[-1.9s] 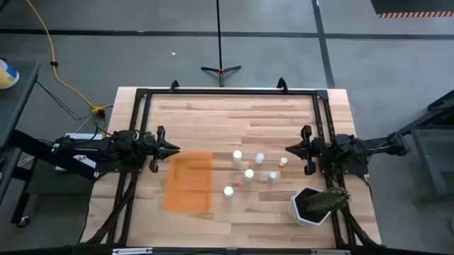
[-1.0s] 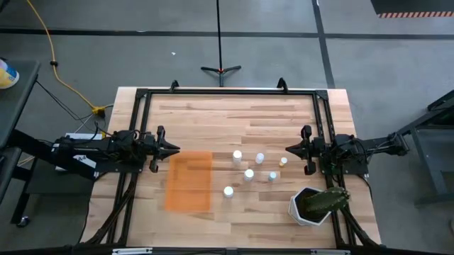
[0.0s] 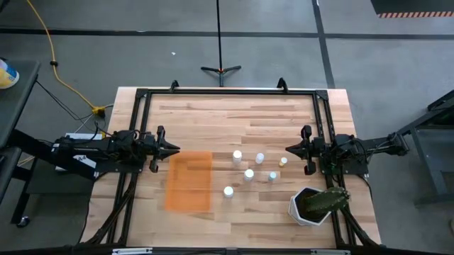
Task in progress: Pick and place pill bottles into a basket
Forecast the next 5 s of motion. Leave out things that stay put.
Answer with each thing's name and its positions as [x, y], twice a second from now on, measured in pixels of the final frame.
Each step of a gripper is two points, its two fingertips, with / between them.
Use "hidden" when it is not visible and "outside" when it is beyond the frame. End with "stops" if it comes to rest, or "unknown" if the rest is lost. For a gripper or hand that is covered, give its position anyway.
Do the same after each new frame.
robot's left gripper: [181, 148]/[181, 152] [181, 148]/[181, 152] [181, 148]/[181, 152] [181, 145]/[180, 149] [181, 142]/[181, 146] [180, 135]/[181, 139] stops
robot's right gripper: [285, 149]/[285, 149] [285, 149]/[285, 149] [285, 149]/[285, 149] [285, 149]/[285, 149] [285, 148]/[285, 148] [285, 147]/[285, 147] [286, 139]/[287, 134] [277, 148]/[278, 139] [282, 158]/[282, 150] [280, 164]/[281, 153] [282, 166]/[283, 155]

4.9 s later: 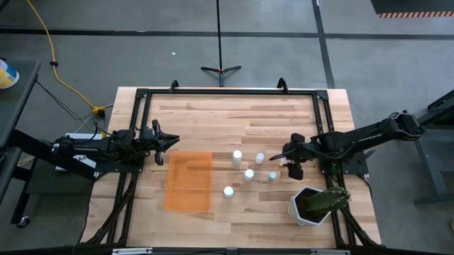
small yellow pill bottle: [282, 162] [282, 162] [282, 162] [282, 162] [282, 162] hidden [253, 148] [239, 151] [223, 156] [206, 160] [207, 161]
robot's right gripper: [283, 165]/[284, 155] [281, 166]/[282, 156] [281, 167]/[282, 157] [281, 166]/[282, 157] [281, 164]/[281, 159] [272, 158]/[272, 153] [251, 152]/[251, 146] [228, 154]/[227, 148] [211, 160]/[209, 155] [206, 163]/[204, 158] [202, 163]/[201, 158]

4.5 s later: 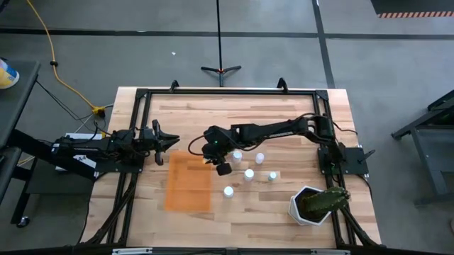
robot's right gripper: [206, 163]/[204, 158] [202, 163]/[201, 158] [207, 163]/[206, 158] [207, 161]/[206, 156] [207, 161]/[205, 156] [207, 164]/[205, 158] [202, 161]/[200, 152] [222, 160]/[219, 151] [246, 165]/[245, 157] [265, 154]/[265, 145] [266, 167]/[265, 155]

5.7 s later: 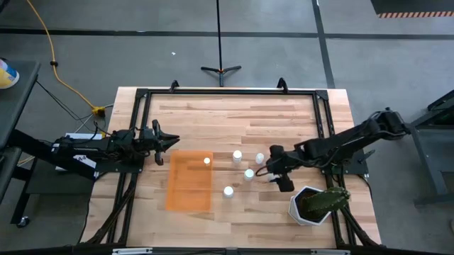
small light blue pill bottle: [272, 176] [272, 176] [272, 176] [263, 173] [252, 169] [240, 164] [222, 167] [206, 169] hidden hidden hidden
robot's right gripper: [269, 181]/[266, 169] [271, 182]/[269, 170] [271, 181]/[269, 171] [270, 179]/[270, 173] [264, 178]/[263, 173] [238, 167]/[237, 162] [219, 171]/[217, 166] [207, 171]/[204, 167] [209, 170]/[207, 166] stops

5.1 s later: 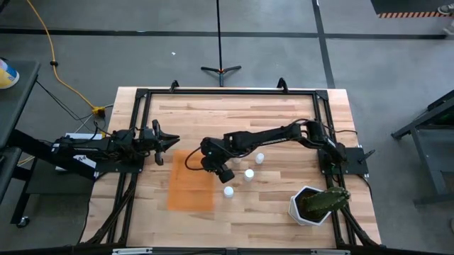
white pill bottle: [260, 158] [260, 158] [260, 158] [260, 158] [260, 158] [260, 158] [258, 155] [252, 149] [225, 158] [213, 172] [211, 179]
robot's right gripper: [210, 172]/[206, 164] [235, 155]/[233, 146] [249, 166]/[246, 158] [255, 152]/[254, 145] [257, 160]/[256, 149] [258, 163]/[257, 152] [258, 159]/[258, 153] [247, 152]/[246, 146] [222, 160]/[221, 153] [210, 185]/[208, 179] [211, 184]/[208, 178]

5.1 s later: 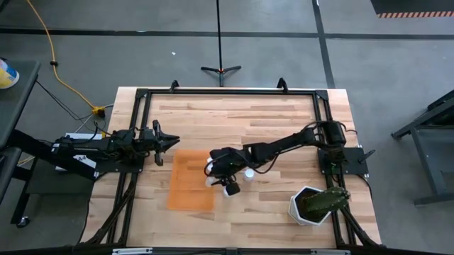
small light blue pill bottle: [210, 169] [210, 169] [211, 169] [211, 169] [211, 169] [211, 169] [210, 169] [209, 169] [201, 168] stops
white pill bottle: [211, 181] [194, 181] stops
large white pill bottle: hidden hidden hidden [237, 157] [237, 157] [237, 157] [234, 155] [223, 150] [209, 156] [207, 181] [207, 181]
robot's right gripper: [211, 184]/[208, 177] [211, 182]/[207, 174] [234, 160]/[233, 153] [236, 160]/[234, 149] [236, 159]/[235, 149] [236, 159]/[235, 153] [235, 160]/[234, 151] [220, 153]/[220, 146] [210, 159]/[208, 152] [207, 184]/[205, 177] [206, 187]/[202, 176]

